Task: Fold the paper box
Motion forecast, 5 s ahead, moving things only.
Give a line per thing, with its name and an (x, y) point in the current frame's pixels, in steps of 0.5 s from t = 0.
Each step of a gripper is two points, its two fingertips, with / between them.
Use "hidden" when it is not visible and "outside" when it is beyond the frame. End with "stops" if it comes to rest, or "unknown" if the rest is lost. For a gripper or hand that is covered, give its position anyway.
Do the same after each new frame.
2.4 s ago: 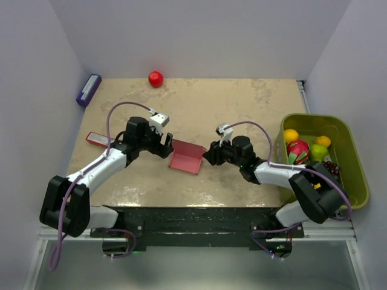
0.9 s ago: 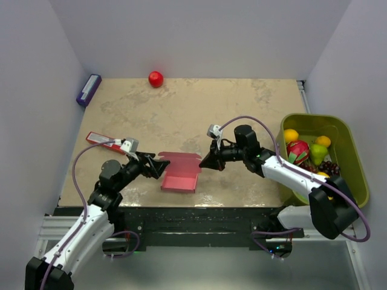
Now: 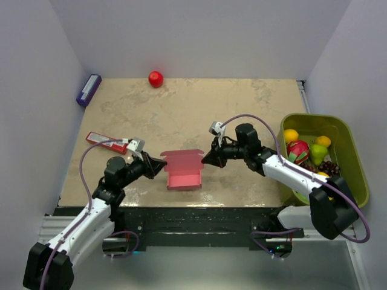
pink paper box: (183, 170) (190, 161) (190, 162) (191, 159) (194, 158) (200, 164) (204, 168) (206, 169) stops
robot's left gripper: (165, 161)/(166, 162) (173, 159)/(173, 159) (175, 157)/(175, 157) (179, 153)/(179, 154) (180, 151)/(181, 151) (183, 157)/(184, 157) (188, 162)/(189, 162) (192, 165)/(192, 165) stops
robot's right gripper: (202, 161)/(202, 160) (204, 151)/(204, 150) (203, 155)/(204, 155) (206, 153)/(206, 153) (207, 153)/(207, 153) (203, 159)/(211, 158) (209, 162)/(224, 163) (224, 159)/(241, 159) (216, 158)/(231, 151) (213, 156)/(220, 151) (215, 153)/(217, 151)

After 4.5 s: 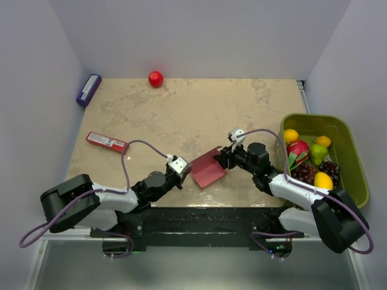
pink paper box: (207, 169) (208, 166) (209, 164) (206, 160) (203, 157) (203, 161) (208, 166) (214, 167) (205, 166) (201, 166) (201, 166)
robot's left gripper: (191, 167)/(191, 167) (191, 166)/(191, 167) (192, 166)/(192, 167) (189, 157)/(190, 157) (188, 148)/(188, 148) (188, 152)/(188, 152) (193, 159)/(193, 159) (199, 164)/(200, 164) (184, 162)/(185, 162) (181, 161)/(181, 161) (182, 160)/(182, 160)
robot's right gripper: (213, 156)/(219, 151) (215, 153)/(217, 151) (215, 147)/(215, 147) (215, 149)/(215, 149) (212, 152)/(212, 152) (211, 157)/(211, 156) (210, 167)/(211, 167) (209, 173)/(213, 171) (212, 153)/(227, 147) (210, 156)/(222, 146) (210, 156)/(217, 151)

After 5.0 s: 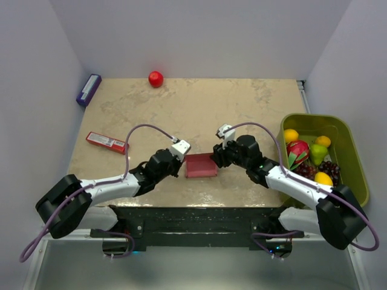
pink paper box: (201, 166) (197, 161) (195, 155) (195, 155) (195, 155) (196, 156) (197, 158) (202, 162) (202, 165) (203, 175) (205, 188)
robot's left gripper: (182, 160)/(182, 160) (183, 154)/(183, 154) (181, 150)/(181, 150) (182, 149)/(182, 149) (183, 150)/(184, 150) (185, 157)/(185, 157) (184, 160)/(184, 160) (185, 163)/(186, 163) (187, 165)/(187, 165) (178, 167)/(188, 170) (175, 177)/(191, 185)
robot's right gripper: (210, 156)/(216, 151) (211, 154)/(211, 154) (208, 146)/(208, 145) (207, 146)/(208, 146) (208, 147)/(208, 147) (208, 147)/(208, 147) (208, 153)/(209, 153) (207, 164)/(221, 162) (197, 156)/(206, 154) (195, 162)/(202, 161) (194, 168)/(201, 167)

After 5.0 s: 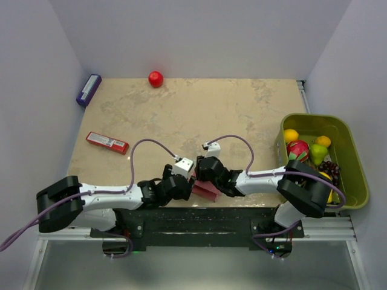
pink paper box: (206, 189) (205, 190) (204, 190) (204, 190) (202, 193) (201, 196) (203, 198) (204, 207) (204, 211) (204, 210) (201, 201)
robot's left gripper: (175, 178)/(190, 185) (174, 182)/(190, 192) (173, 183)/(190, 194) (173, 170)/(190, 176) (178, 176)/(193, 181) (177, 184)/(189, 189) (177, 181)/(191, 186) (179, 190)/(192, 195) (181, 197)/(193, 203) (187, 199)/(193, 204) (186, 199)/(190, 202)
robot's right gripper: (195, 169)/(202, 168) (196, 172)/(204, 170) (195, 165)/(207, 162) (207, 172)/(214, 170) (205, 187)/(210, 185) (207, 192)/(212, 190) (210, 193)/(223, 190) (215, 200)/(225, 198) (216, 205)/(225, 205) (213, 204)/(221, 203) (214, 201)/(218, 201)

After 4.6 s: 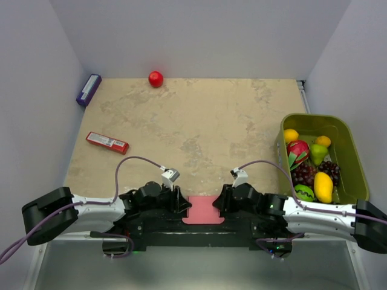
pink paper box: (203, 210) (200, 197) (198, 191) (198, 188) (198, 188) (202, 187) (203, 186) (205, 185) (203, 184) (194, 183) (192, 184)
robot's left gripper: (187, 200)/(192, 204) (185, 195)/(189, 197) (178, 177)/(185, 179) (171, 172)/(186, 175) (169, 171)/(184, 173) (170, 173)/(185, 175) (177, 181)/(190, 182) (190, 184)/(196, 184) (194, 179)/(196, 179) (184, 180)/(186, 178) (180, 183)/(181, 179)
robot's right gripper: (214, 204)/(219, 203) (213, 198)/(217, 197) (203, 181)/(214, 180) (208, 176)/(220, 176) (211, 183)/(215, 183) (215, 181)/(216, 181) (216, 181)/(217, 181) (217, 181)/(218, 181) (204, 174)/(215, 168) (190, 201)/(200, 184) (184, 199)/(193, 183)

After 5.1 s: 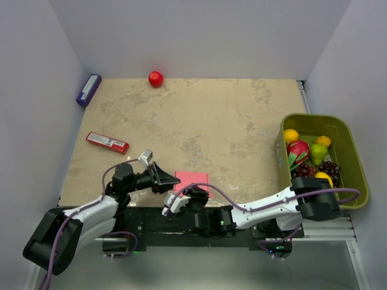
pink paper box: (192, 184) (193, 175) (193, 171) (192, 172) (190, 171) (190, 170) (190, 170) (190, 170) (188, 173) stops
robot's left gripper: (179, 183)/(180, 180) (166, 183)/(171, 175) (149, 158)/(160, 158) (147, 157)/(159, 158) (156, 158)/(168, 161) (162, 146)/(173, 155) (163, 146)/(174, 155) (162, 148)/(172, 157) (167, 152)/(174, 161) (167, 151)/(176, 163) (171, 156)/(176, 163)
robot's right gripper: (186, 192)/(191, 184) (192, 188)/(195, 182) (189, 172)/(190, 166) (186, 178)/(189, 163) (189, 172)/(197, 151) (190, 176)/(198, 156) (190, 176)/(196, 161) (192, 173)/(194, 168) stops

